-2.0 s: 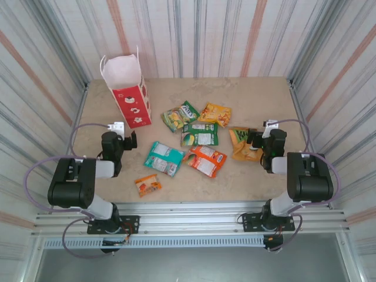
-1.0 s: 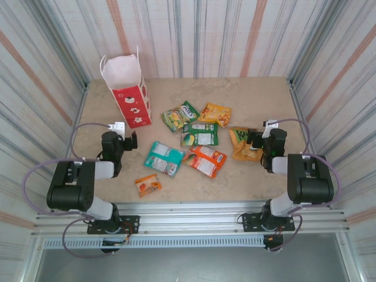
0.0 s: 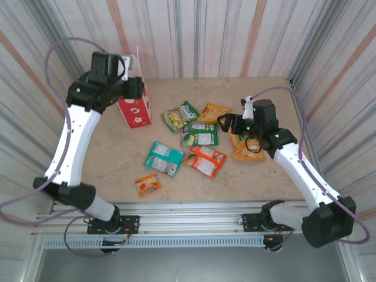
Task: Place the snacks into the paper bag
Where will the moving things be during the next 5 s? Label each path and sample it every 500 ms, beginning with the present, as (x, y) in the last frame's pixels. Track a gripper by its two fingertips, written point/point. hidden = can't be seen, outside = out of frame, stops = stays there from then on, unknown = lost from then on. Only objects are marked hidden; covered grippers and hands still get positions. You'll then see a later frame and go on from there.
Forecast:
red and white paper bag: (128, 90) (128, 90) (128, 90) (133, 90) (134, 91) (135, 93) (130, 103) (121, 116) (116, 120) stops
robot's left gripper: (125, 86)/(142, 86) (134, 87)/(147, 86) (133, 83)/(146, 82) (132, 71)/(146, 71) (138, 76)/(150, 76) (146, 77)/(147, 77) (140, 87)/(140, 87) (133, 112)/(136, 114) (124, 109)/(136, 114) (123, 114)/(136, 116) (123, 131)/(136, 132)
robot's right gripper: (218, 120)/(236, 121) (211, 122)/(229, 124) (208, 125)/(226, 126) (206, 124)/(224, 125) (206, 125)/(224, 126) (204, 125)/(222, 127) (199, 127)/(217, 128) (193, 132)/(211, 131) (189, 136)/(207, 133) (190, 136)/(208, 137) (175, 160)/(187, 163)

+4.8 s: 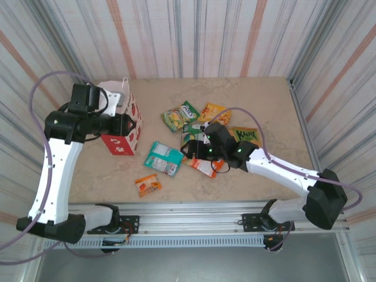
teal snack pouch: (164, 159) (164, 159) (162, 158) (168, 155) (180, 153) (183, 154) (185, 155) (180, 153) (168, 126) (129, 89) (96, 79)
robot's left gripper: (121, 124)/(134, 125) (124, 133)/(136, 134) (125, 133)/(137, 134) (135, 135)/(144, 139) (148, 146)/(153, 156) (164, 146)/(168, 160) (175, 147)/(176, 159) (177, 154)/(177, 156) (163, 129)/(165, 131) (126, 82)/(128, 84) (89, 80)/(91, 80)
robot's right gripper: (182, 150)/(198, 152) (172, 167)/(180, 170) (172, 164)/(177, 166) (174, 158)/(174, 158) (187, 149)/(187, 149) (199, 150)/(199, 150) (200, 152)/(200, 152) (198, 151)/(198, 151) (198, 142)/(204, 129) (191, 140)/(200, 130) (184, 145)/(194, 137)

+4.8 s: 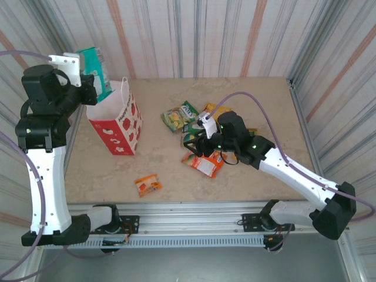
teal snack pouch: (94, 75) (100, 88) (105, 100) (109, 111) (113, 122) (113, 122) (113, 122) (113, 122) (113, 122) hidden hidden
small orange snack packet: (148, 185) (148, 185) (148, 185) (148, 185) (148, 185) (148, 185) (148, 184) (155, 175) (162, 166) (167, 157) (169, 152)
robot's left gripper: (90, 78)/(93, 78) (98, 94)/(100, 94) (100, 93)/(107, 94) (97, 99)/(109, 100) (106, 143)/(116, 142) (112, 155)/(121, 154) (114, 158)/(123, 157) (116, 157)/(124, 156) (127, 153)/(135, 155) (147, 154)/(152, 164) (162, 150)/(164, 160)
robot's right gripper: (185, 145)/(195, 136) (180, 144)/(190, 137) (178, 147)/(188, 142) (175, 149)/(187, 145) (167, 168)/(179, 164) (158, 180)/(168, 178) (156, 183)/(162, 182) (157, 182)/(157, 182) (164, 167)/(164, 167) (179, 151)/(179, 151) (178, 150)/(178, 150)

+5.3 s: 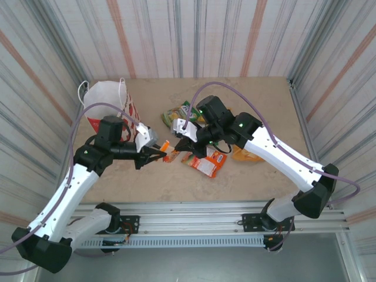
small orange snack packet: (169, 152) (163, 132) (122, 86) hidden hidden hidden hidden hidden hidden hidden hidden
robot's left gripper: (165, 151)/(166, 155) (159, 134)/(159, 135) (118, 75)/(119, 75) (98, 75)/(99, 75) (95, 90)/(107, 90) (111, 104)/(122, 106) (138, 138)/(145, 142) (146, 143)/(152, 147) (146, 144)/(152, 147) (149, 145)/(156, 148) (166, 152)/(171, 159)
robot's right gripper: (177, 150)/(177, 150) (184, 144)/(189, 132) (181, 144)/(188, 136) (175, 150)/(182, 144) (173, 152)/(181, 146) (192, 148)/(202, 148) (214, 166)/(222, 171) (209, 165)/(215, 171) (207, 166)/(210, 169) (209, 168)/(210, 168) (213, 158)/(214, 157)

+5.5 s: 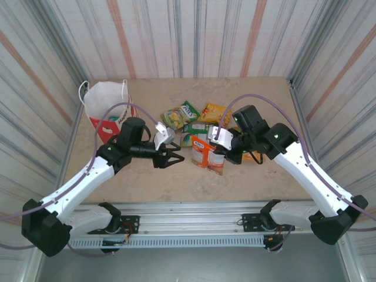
orange Fox's candy pouch: (208, 156) (200, 155) (199, 153) (187, 120) (134, 82) (104, 70) (110, 97) (115, 119) hidden (115, 119) (115, 119)
robot's left gripper: (180, 149)/(183, 159) (189, 149)/(190, 160) (193, 155)/(192, 158) (179, 124)/(180, 127) (122, 76)/(126, 77) (99, 82)/(104, 82) (104, 97)/(107, 97) (96, 90)/(111, 90) (140, 109)/(152, 116) (166, 144)/(174, 152) (173, 142)/(182, 150)
robot's right gripper: (215, 153)/(215, 152) (210, 151)/(210, 150) (209, 145)/(209, 144) (214, 138)/(223, 127) (194, 151)/(203, 142) (186, 154)/(194, 146) (185, 154)/(194, 146) (185, 148)/(195, 142) (204, 131)/(215, 134) (212, 137)/(222, 142) (212, 130)/(220, 136)

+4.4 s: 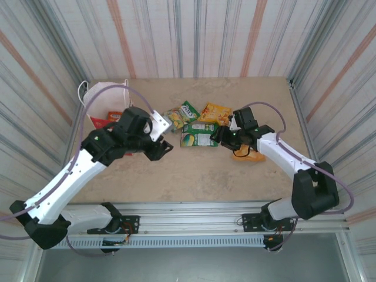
green Fox's candy pouch: (199, 135) (199, 135) (199, 135) (200, 134) (204, 133) (205, 135) (203, 143) (198, 149) (192, 145) (170, 112) (131, 70)
robot's left gripper: (163, 139)/(172, 148) (172, 144)/(181, 151) (177, 141)/(187, 148) (176, 142)/(185, 148) (174, 141)/(184, 147) (174, 137)/(182, 146) (184, 134)/(189, 146) (192, 141)/(193, 154) (193, 148)/(193, 151) (173, 120)/(174, 122) (126, 68)/(129, 69)
robot's right gripper: (211, 138)/(221, 143) (213, 129)/(221, 135) (209, 131)/(216, 136) (205, 133)/(208, 135) (206, 131)/(207, 132) (213, 130)/(214, 129) (211, 145)/(211, 144) (207, 147)/(207, 145) (203, 146)/(203, 144) (213, 137)/(221, 122) (192, 147)/(198, 135)

